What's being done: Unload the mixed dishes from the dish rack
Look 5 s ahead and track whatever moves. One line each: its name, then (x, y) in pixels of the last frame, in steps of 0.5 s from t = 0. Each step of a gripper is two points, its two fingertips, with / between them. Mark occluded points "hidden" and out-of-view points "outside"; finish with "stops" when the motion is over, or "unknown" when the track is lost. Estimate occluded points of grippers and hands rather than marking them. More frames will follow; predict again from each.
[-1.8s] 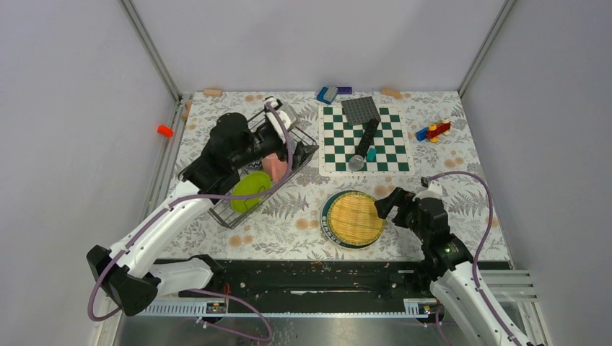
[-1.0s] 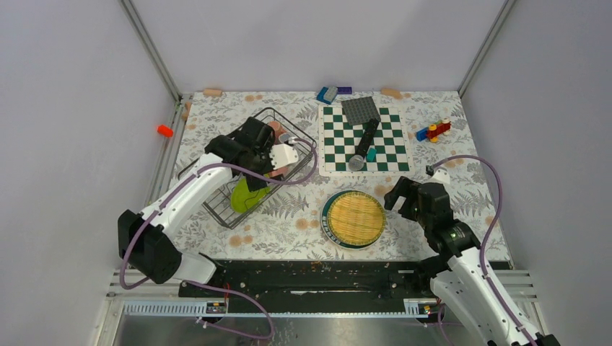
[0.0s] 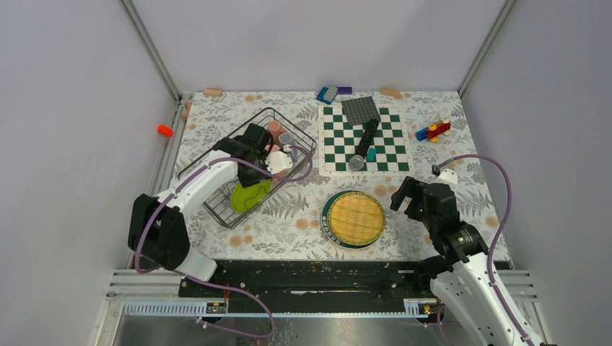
lime green plate: (251, 192) (251, 192) (248, 189) (249, 180) hidden (294, 131) (315, 133) (333, 187) (336, 204) (339, 218) (342, 219)
robot's left gripper: (247, 175)/(250, 183) (251, 180)/(252, 183) (253, 177)/(254, 180) (250, 171)/(250, 173) (254, 152)/(255, 154) (283, 120)/(284, 122) (299, 128)/(300, 129) (322, 178)/(323, 179) (329, 203)/(330, 203) (333, 205)/(334, 206) (322, 189)/(336, 202)
robot's right gripper: (393, 196)/(420, 204) (394, 196)/(421, 204) (395, 194)/(422, 202) (398, 196)/(425, 204) (397, 199)/(424, 206) (392, 200)/(415, 205) (381, 201)/(401, 205) (362, 203)/(377, 203) (353, 205)/(361, 204) (354, 207)/(356, 207) (356, 209)/(357, 209)

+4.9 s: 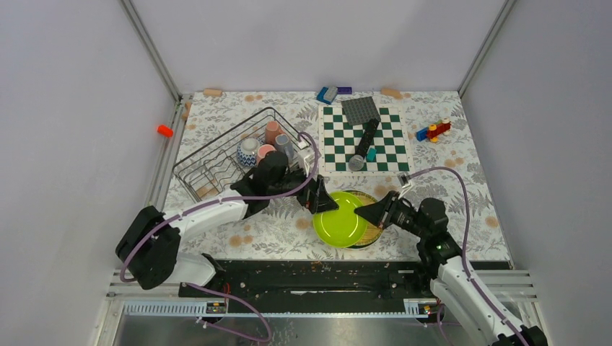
lime green plate: (340, 219) (351, 217) (356, 220) stops
robot's left gripper: (326, 192)/(339, 205) (289, 167)/(312, 179) (258, 165)/(287, 167) (254, 168)/(282, 168) (253, 171)/(280, 170) (256, 167)/(274, 167) (262, 167)/(276, 167) (265, 169)/(271, 169) (266, 170)/(269, 170) (260, 169)/(263, 169) (259, 165)/(261, 164)
robot's right gripper: (355, 209)/(355, 209) (367, 211)/(367, 211) (375, 216)/(375, 217) (374, 214)/(380, 216) (371, 209)/(390, 214) (372, 206)/(392, 212) (366, 208)/(386, 214) (360, 209)/(379, 212) (371, 204)/(391, 208) (371, 203)/(391, 207) (363, 198)/(379, 200)

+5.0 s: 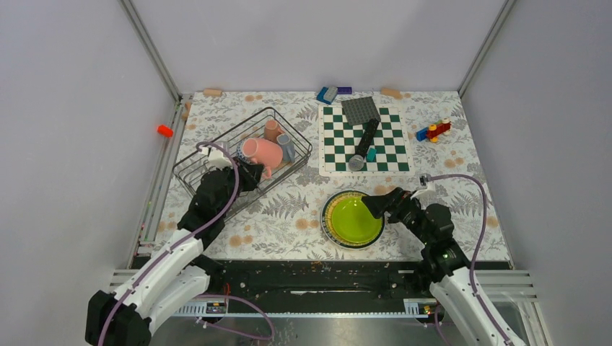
large pink mug: (263, 153) (285, 149) (305, 154) (307, 152) (311, 153) (315, 156) (321, 161) (341, 171) (333, 184) (320, 183) (319, 184)
robot's left gripper: (260, 164)/(262, 164) (281, 159)/(283, 159) (300, 170)/(301, 170) (301, 167)/(301, 168) (306, 170)/(306, 171) (308, 170)/(309, 171) (299, 164)/(307, 178) (265, 169)/(286, 173) (250, 174)/(274, 172) (243, 178)/(269, 174) (241, 179)/(268, 175)
robot's right gripper: (362, 197)/(377, 199) (332, 187)/(339, 187) (317, 177)/(317, 174) (314, 176)/(312, 173) (311, 179)/(309, 177) (311, 177)/(310, 177) (318, 184)/(318, 183) (337, 191)/(339, 190) (338, 203)/(340, 202) (324, 200)/(327, 199) (324, 201)/(327, 200)

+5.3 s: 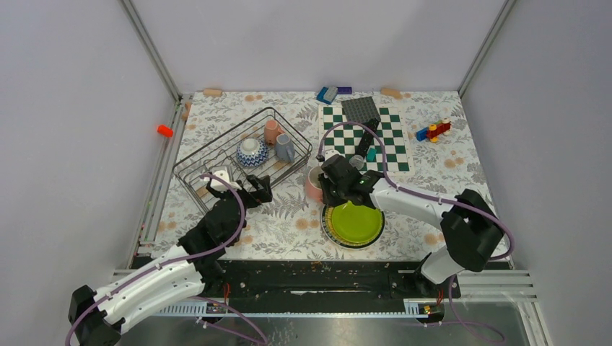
grey-blue mug: (284, 147) (284, 147) (284, 147) (284, 147) (284, 147) (284, 147) (284, 147) (281, 145) (279, 147) (285, 163) (290, 171)
robot's left gripper: (240, 180)/(267, 175) (241, 180)/(268, 175) (243, 181)/(270, 176) (249, 163)/(276, 156) (262, 146)/(289, 141) (268, 147)/(294, 144) (270, 151)/(291, 148) (273, 150)/(288, 148) (262, 140)/(277, 136) (284, 165)/(292, 169) (292, 170)/(296, 182)
robot's right gripper: (325, 200)/(328, 199) (325, 201)/(328, 200) (313, 200)/(324, 195) (319, 192)/(343, 182) (348, 185)/(374, 181) (349, 184)/(375, 180) (349, 183)/(375, 179) (349, 183)/(375, 179) (345, 185)/(371, 181) (313, 195)/(325, 189) (297, 195)/(297, 192)

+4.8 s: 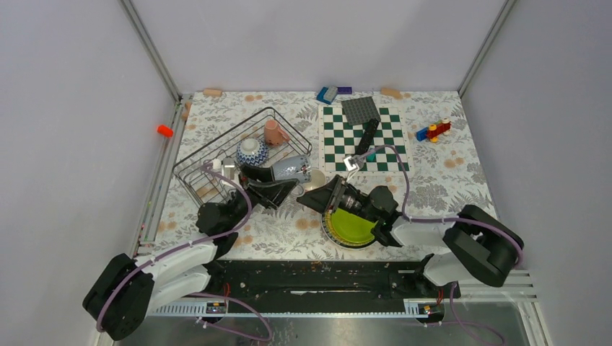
grey-blue mug: (291, 170) (290, 172) (291, 173) (293, 172) (294, 175) (300, 177) (312, 183) (310, 198) (303, 213) stops
robot's left gripper: (292, 168)/(297, 178) (291, 170)/(295, 183) (293, 169)/(299, 181) (296, 169)/(302, 182) (297, 172)/(302, 185) (298, 170)/(305, 193) (272, 170)/(288, 180) (249, 174)/(273, 167) stops
robot's right gripper: (297, 197)/(300, 194) (299, 198)/(298, 195) (302, 205)/(300, 199) (299, 206)/(297, 200) (296, 196)/(295, 192) (300, 195)/(300, 193) (319, 196)/(321, 194) (316, 221)/(318, 218) (311, 227)/(313, 225) (315, 223)/(318, 220) (314, 224)/(323, 213)

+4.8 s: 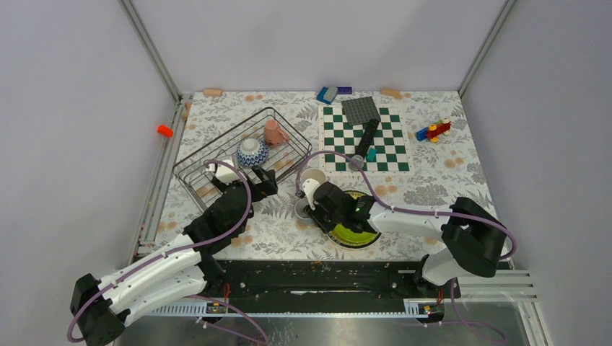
robot's left gripper: (246, 177)/(272, 170) (247, 170)/(274, 163) (251, 144)/(277, 137) (255, 128)/(281, 122) (255, 125)/(279, 122) (261, 127)/(282, 125) (265, 128)/(281, 127) stops
robot's right gripper: (315, 224)/(320, 217) (313, 223)/(330, 201) (329, 206)/(353, 190) (337, 196)/(363, 187) (340, 194)/(365, 188) (340, 195)/(366, 188) (340, 195)/(366, 189) (340, 195)/(366, 189) (341, 196)/(367, 190) (341, 193)/(367, 189) (325, 189)/(344, 189)

